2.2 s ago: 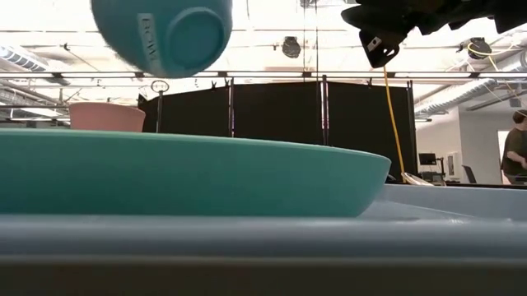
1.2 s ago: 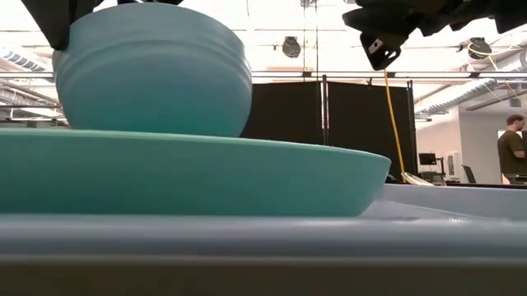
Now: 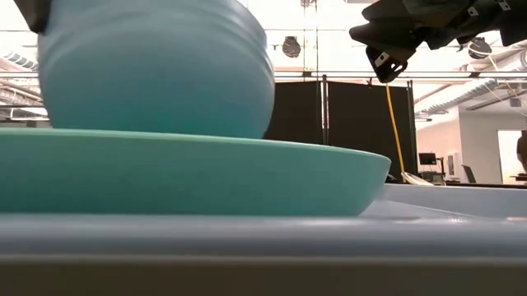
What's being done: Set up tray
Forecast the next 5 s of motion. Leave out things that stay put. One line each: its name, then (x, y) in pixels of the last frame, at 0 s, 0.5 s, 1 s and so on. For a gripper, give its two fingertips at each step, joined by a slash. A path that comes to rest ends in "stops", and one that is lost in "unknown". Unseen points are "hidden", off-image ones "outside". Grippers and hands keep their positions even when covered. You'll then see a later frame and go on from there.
blue ribbed bowl: (156, 76) (142, 94) (165, 92) (166, 92) (166, 92) (166, 92) (166, 92) (164, 92) (142, 95) (123, 99) (120, 103)
left gripper: (38, 33)/(62, 18) (29, 12)/(70, 5) outside outside outside outside outside outside outside outside outside
right gripper: (350, 33)/(362, 13) (350, 33)/(362, 13) (350, 33)/(362, 13) (393, 11)/(402, 0) (383, 20)/(390, 10) (374, 29)/(379, 19) (359, 45)/(362, 36) (322, 65)/(321, 55) (293, 84)/(290, 72) (280, 101)/(276, 88) (300, 98)/(295, 87)

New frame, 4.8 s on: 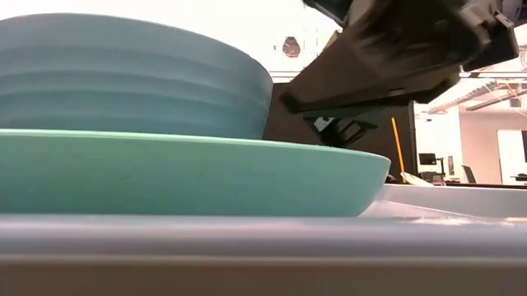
blue ribbed bowl: (120, 103) (120, 103) (120, 103) (120, 103) (128, 103) (158, 104) (158, 104) (158, 104) (153, 104) (128, 104) (104, 104)
green plate: (179, 174) (179, 174) (179, 174) (179, 174) (179, 174) (179, 174) (179, 174) (178, 174) (175, 174) (158, 175) (142, 176)
left gripper: outside outside (21, 53)/(31, 51) (14, 64)/(25, 62) (6, 85)/(17, 83) (13, 95)/(25, 90) outside outside outside outside outside
right gripper: (287, 109)/(282, 97) (319, 81)/(315, 71) (318, 83)/(313, 72) (317, 82)/(313, 72) (315, 79)/(311, 69) (320, 87)/(316, 78) (342, 129)/(337, 121) (364, 170)/(359, 164) (385, 199)/(380, 195) (404, 177)/(399, 173) (422, 155)/(417, 151)

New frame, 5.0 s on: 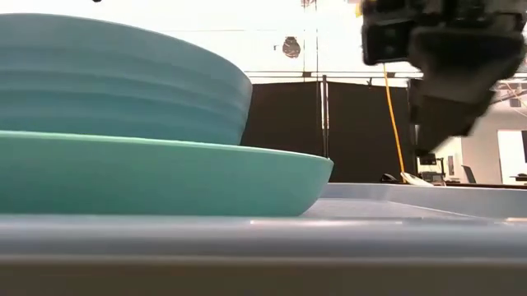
yellow cloth napkin: hidden hidden hidden hidden hidden hidden hidden hidden (509, 155) (457, 125) (461, 177)
right gripper: (422, 155)/(417, 151) outside outside outside outside outside outside outside (525, 87)/(525, 89) (445, 62)/(455, 66) (459, 131)/(467, 132)

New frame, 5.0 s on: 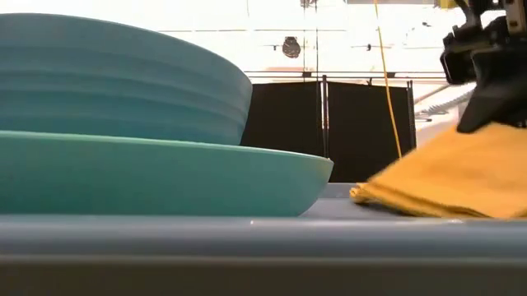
yellow cloth napkin: (461, 177) (454, 174) (442, 185) (439, 180) (441, 185) (437, 191) (432, 187) (425, 200) (422, 205) stops
right gripper: (459, 131)/(467, 132) (445, 126)/(454, 128) (431, 153)/(440, 154) (421, 139)/(431, 141) (431, 141)/(445, 149) (424, 144)/(439, 159) (399, 129)/(412, 150) (428, 146)/(436, 173) (411, 135)/(417, 162) (370, 75)/(382, 92) (344, 17)/(360, 24)

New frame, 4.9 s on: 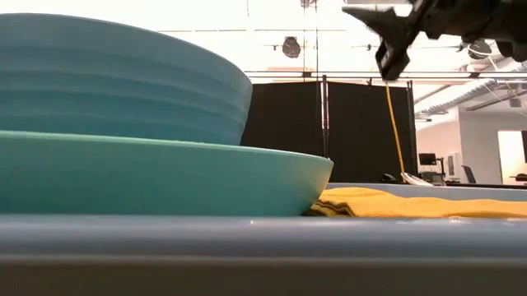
right gripper: (342, 9)/(361, 16) (354, 47)/(356, 59) (409, 87)/(405, 87) (462, 130)/(452, 125) (484, 162)/(469, 159) (479, 174)/(460, 171) (490, 187)/(473, 185) (486, 191)/(472, 189) (484, 193)/(470, 191) (484, 195)/(469, 193) (483, 197)/(468, 195)

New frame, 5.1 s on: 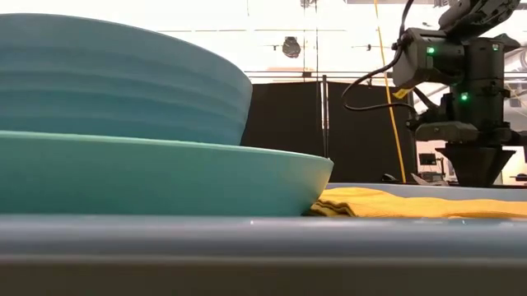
knife with cream handle: (427, 183) hidden hidden hidden hidden hidden hidden (476, 181) (466, 170) (433, 141) (405, 148)
right gripper: (483, 197)/(468, 196) (469, 192)/(454, 188) (456, 186)/(441, 181) (473, 187)/(459, 182) (510, 193)/(498, 189) (518, 197)/(507, 194) (517, 198)/(509, 196) (487, 189)/(489, 187) (464, 173)/(472, 173) (423, 139)/(434, 148) (385, 144)/(399, 152)

